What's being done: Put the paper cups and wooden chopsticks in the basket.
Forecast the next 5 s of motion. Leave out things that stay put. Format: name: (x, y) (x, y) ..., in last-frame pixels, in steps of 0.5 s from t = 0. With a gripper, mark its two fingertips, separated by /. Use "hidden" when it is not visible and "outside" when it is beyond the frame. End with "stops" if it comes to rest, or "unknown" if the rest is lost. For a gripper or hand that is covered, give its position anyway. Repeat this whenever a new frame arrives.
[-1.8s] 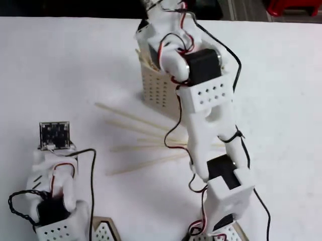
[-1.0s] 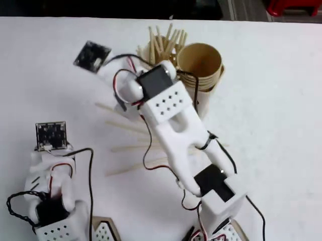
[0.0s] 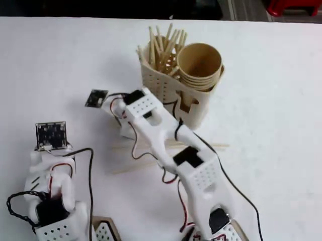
wooden chopstick: (146, 132) (145, 132) (144, 133) (144, 133) (144, 133) (141, 129) (141, 102) (146, 60) (165, 52) (169, 59) (169, 63)
wooden chopstick: (183, 143) (183, 147) (183, 151) stops
right gripper: (130, 134)/(135, 122) (131, 130)/(134, 122) (131, 127)/(134, 121) (130, 128)/(135, 118) (132, 130)/(135, 125) (130, 126)/(133, 122) (127, 99)/(129, 95) (138, 59)/(142, 55) (161, 53)/(164, 49) (165, 60)/(168, 56) (164, 62)/(167, 58)

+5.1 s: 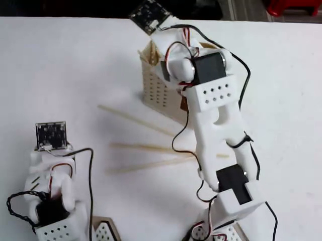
wooden chopstick: (170, 63) (170, 70) (171, 73) (171, 74) (172, 75) (171, 75) (171, 75) (171, 75) hidden hidden (170, 74)
right gripper: (164, 60)/(168, 56) (176, 78)/(180, 74) (190, 100)/(194, 96) (203, 125)/(207, 121) (193, 109)/(198, 104) (187, 84)/(192, 82) (194, 107)/(199, 104) (174, 85)/(179, 82) (170, 77)/(175, 74) (166, 68)/(171, 65) (156, 116)/(160, 112)

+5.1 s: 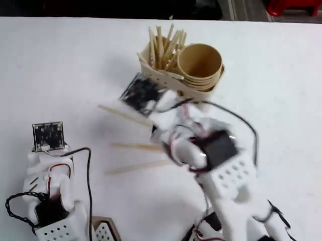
wooden chopstick: (153, 149) (153, 149) (153, 149) (152, 152) (151, 154) stops
wooden chopstick: (183, 151) (183, 151) (183, 151) (180, 153) (177, 155) stops
wooden chopstick: (153, 165) (153, 165) (153, 165) (154, 158) (154, 152) (153, 144) (145, 113) (144, 51) (149, 32) (173, 44) (180, 54)
right gripper: (153, 128)/(157, 124) (156, 158)/(160, 149) (156, 168)/(160, 155) (155, 160)/(157, 151) (153, 154)/(155, 149) (150, 145)/(152, 141) (142, 114)/(145, 110) (139, 48)/(144, 45) (147, 26)/(156, 26) (159, 34)/(171, 32) (204, 91)/(210, 90)

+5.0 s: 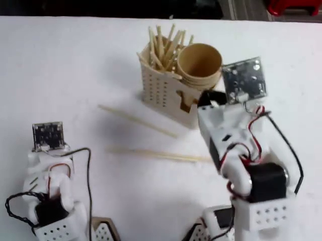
wooden chopstick: (150, 155) (150, 155) (150, 155) (150, 155) (150, 155) (151, 155) (151, 160) (144, 153) (132, 116) (137, 67) (142, 18)
wooden chopstick: (176, 156) (176, 156) (176, 156) (176, 156) (176, 156) (176, 154) (171, 156) (160, 149) (145, 111) (145, 61) (144, 11)
left gripper: (54, 143)/(60, 143) (71, 141)/(77, 143) (103, 145)/(109, 153) (134, 146)/(137, 159) (153, 147)/(153, 161) (158, 149)/(158, 158) (154, 156)/(154, 160) (138, 150)/(139, 155) (116, 117)/(119, 122) (130, 62)/(135, 65) (143, 6)/(150, 7)
right gripper: (204, 91)/(210, 90) (214, 113)/(219, 113) (225, 110)/(229, 110) (229, 109)/(233, 109) (229, 109)/(233, 109) (230, 109)/(235, 109) stops

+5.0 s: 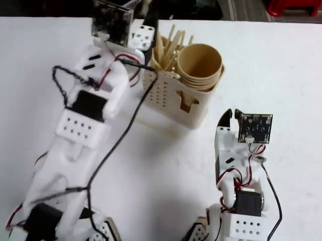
wooden chopstick: (137, 121) (137, 121) (137, 121) (137, 121) (137, 121) (137, 121) (137, 121) (137, 121) (137, 121) (137, 123) (132, 133)
wooden chopstick: (142, 18) (151, 23) (156, 32) (157, 52) stops
wooden chopstick: (144, 11) (154, 16) (158, 24) (156, 51) stops
left gripper: (143, 6)/(150, 7) (151, 17)/(158, 18) (153, 36)/(159, 37) (149, 45)/(167, 50) (140, 56)/(156, 64) (125, 82)/(135, 96) (123, 107)/(126, 125) (131, 113)/(129, 133) (135, 113)/(132, 130) (138, 119)/(137, 126) (132, 130)/(131, 135)

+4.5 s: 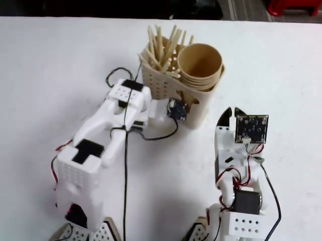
wooden chopstick: (137, 123) (132, 133) (127, 143) (123, 124) (135, 64) (143, 42) (148, 46) (154, 51) (156, 52) stops
left gripper: (138, 119)/(137, 126) (132, 130)/(131, 135) (127, 140)/(125, 144) (121, 120)/(120, 125) (134, 60)/(136, 65) (139, 31)/(144, 35) (139, 23)/(147, 27) (139, 15)/(149, 18) (126, 31)/(135, 33) (103, 64)/(109, 65) (80, 96)/(83, 96)
right gripper: (230, 107)/(236, 107) (230, 107)/(236, 107) (230, 107)/(236, 107) (230, 107)/(236, 107) (230, 107)/(236, 107) (230, 107)/(236, 107) (230, 107)/(236, 107) (230, 107)/(236, 107) (226, 108)/(231, 109) (219, 110)/(223, 111) (211, 112)/(215, 112)

